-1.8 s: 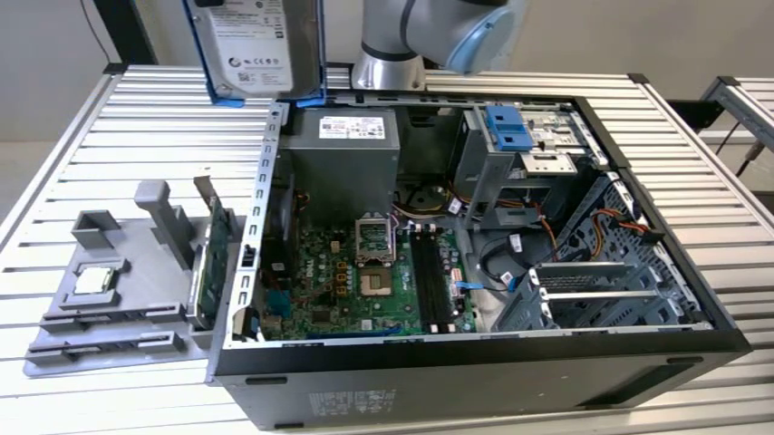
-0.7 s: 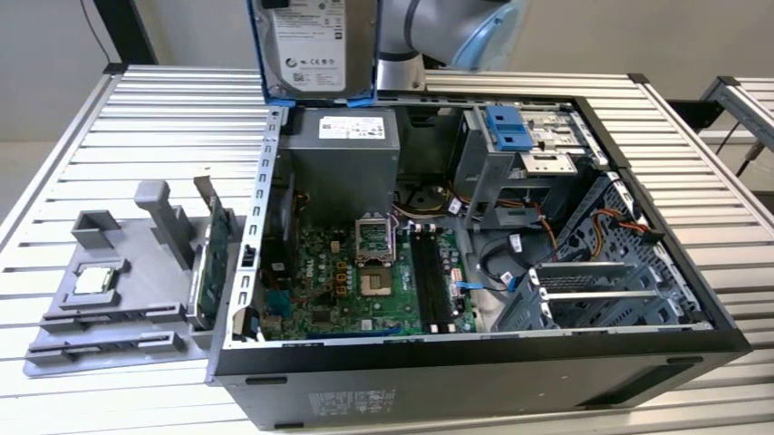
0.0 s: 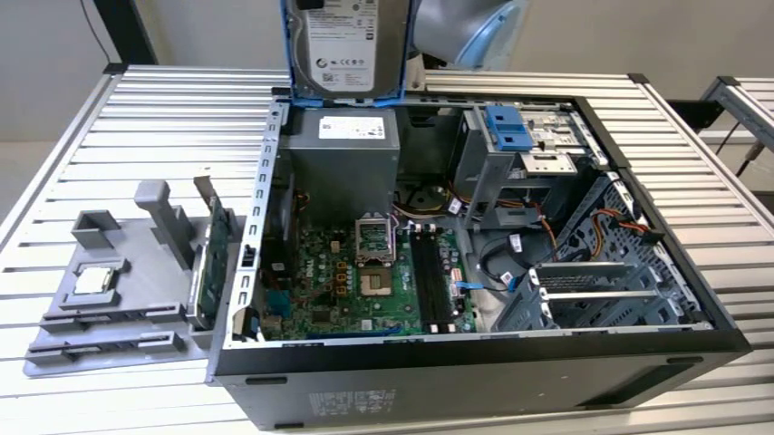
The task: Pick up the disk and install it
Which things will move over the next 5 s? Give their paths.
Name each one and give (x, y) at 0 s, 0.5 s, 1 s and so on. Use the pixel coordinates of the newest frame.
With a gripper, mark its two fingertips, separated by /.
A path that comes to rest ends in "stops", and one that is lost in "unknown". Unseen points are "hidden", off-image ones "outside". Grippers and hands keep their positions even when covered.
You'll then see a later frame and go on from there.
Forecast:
hard drive in blue caddy: (350, 28) (378, 28) (405, 28) (431, 28) (456, 28) (480, 28) (504, 28) (527, 29) (543, 29) (547, 30) (553, 36)
gripper: (316, 0)/(316, 0) (343, 1)/(343, 1) (370, 1)/(370, 1) (397, 2)/(397, 2) (423, 3)/(423, 3) (449, 3)/(449, 3) (474, 4)/(474, 4) (500, 4)/(500, 4) (517, 5)/(517, 5) (518, 5)/(518, 5) (522, 10)/(522, 10)

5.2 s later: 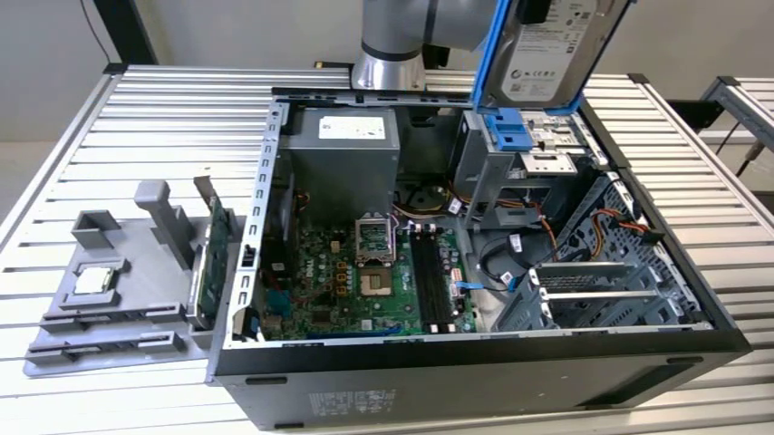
hard drive in blue caddy: (555, 39) (560, 46) (566, 53) (571, 59) (577, 64) (584, 71) (591, 77) (597, 82) (606, 89) (612, 95) (616, 98)
gripper: (524, 13)/(524, 13) (529, 19)/(529, 19) (534, 25)/(534, 25) (537, 30)/(537, 30) (541, 34)/(541, 34) (546, 38)/(546, 38) (552, 44)/(552, 44) (558, 50)/(558, 50) (564, 57)/(564, 57) (571, 64)/(571, 64) (573, 67)/(573, 67)

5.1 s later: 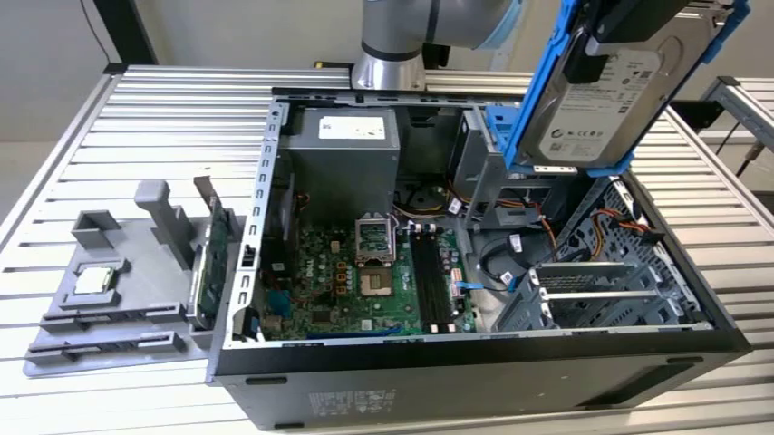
hard drive in blue caddy: (617, 99) (617, 99) (617, 100) (616, 103) (615, 106) (614, 108) (621, 116) (630, 126) (637, 137) (649, 150) (658, 162)
gripper: (573, 67)/(573, 67) (573, 68)/(573, 68) (573, 69)/(573, 69) (572, 71)/(572, 71) (571, 74)/(571, 74) (571, 76)/(571, 76) (578, 85)/(578, 85) (585, 97)/(585, 97) (593, 109)/(593, 109) (602, 123)/(602, 123) (611, 134)/(611, 134)

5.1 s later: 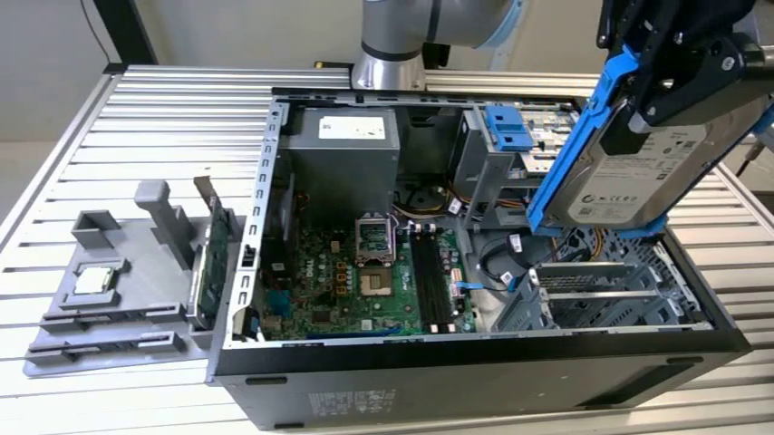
hard drive in blue caddy: (660, 164) (671, 175) (682, 185) (688, 195) (692, 205) (686, 213) (680, 220) (677, 224) (674, 228) (672, 233) (669, 238)
gripper: (613, 135)/(613, 135) (622, 143)/(622, 143) (634, 153)/(634, 153) (642, 165)/(642, 165) (644, 175)/(644, 175) (638, 184)/(638, 184) (634, 191)/(634, 191) (631, 196)/(631, 196) (630, 200)/(630, 200) (628, 205)/(628, 205) (628, 210)/(628, 210)

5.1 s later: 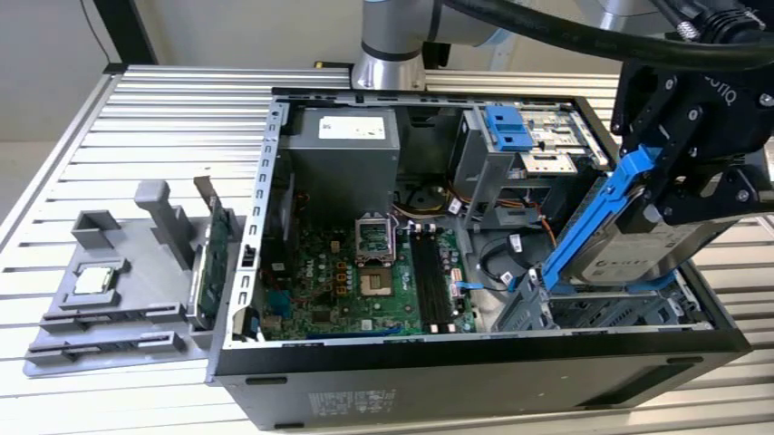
gripper: (627, 211)/(627, 211) (624, 217)/(624, 217) (621, 221)/(621, 221) (617, 221)/(617, 221) (616, 220)/(616, 220) (615, 218)/(615, 218) (616, 217)/(616, 217) (616, 219)/(616, 219) (611, 226)/(611, 226) stops

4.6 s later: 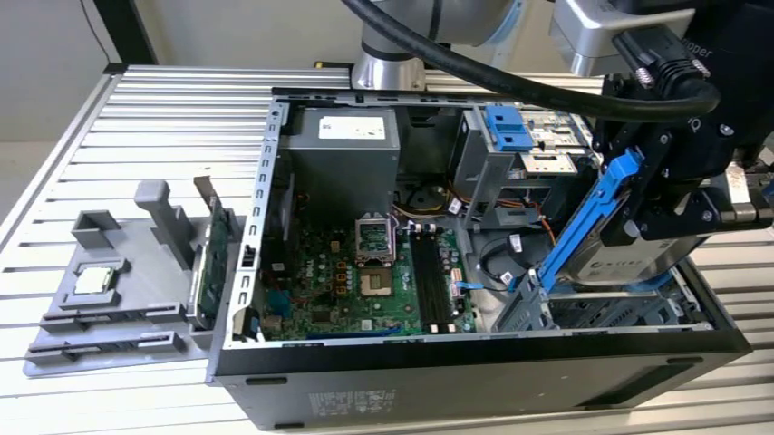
hard drive in blue caddy: (656, 240) (658, 239) (659, 238) (657, 239) (656, 240) (654, 241) (652, 244) (649, 248) (645, 253) (641, 259) (636, 264)
gripper: (610, 227)/(610, 227) (611, 226)/(611, 226) (614, 222)/(614, 222) (614, 222)/(614, 222) (612, 225)/(612, 225) (611, 226)/(611, 226) (609, 230)/(609, 230) (607, 233)/(607, 233) (602, 239)/(602, 239) (597, 246)/(597, 246) (592, 252)/(592, 252)

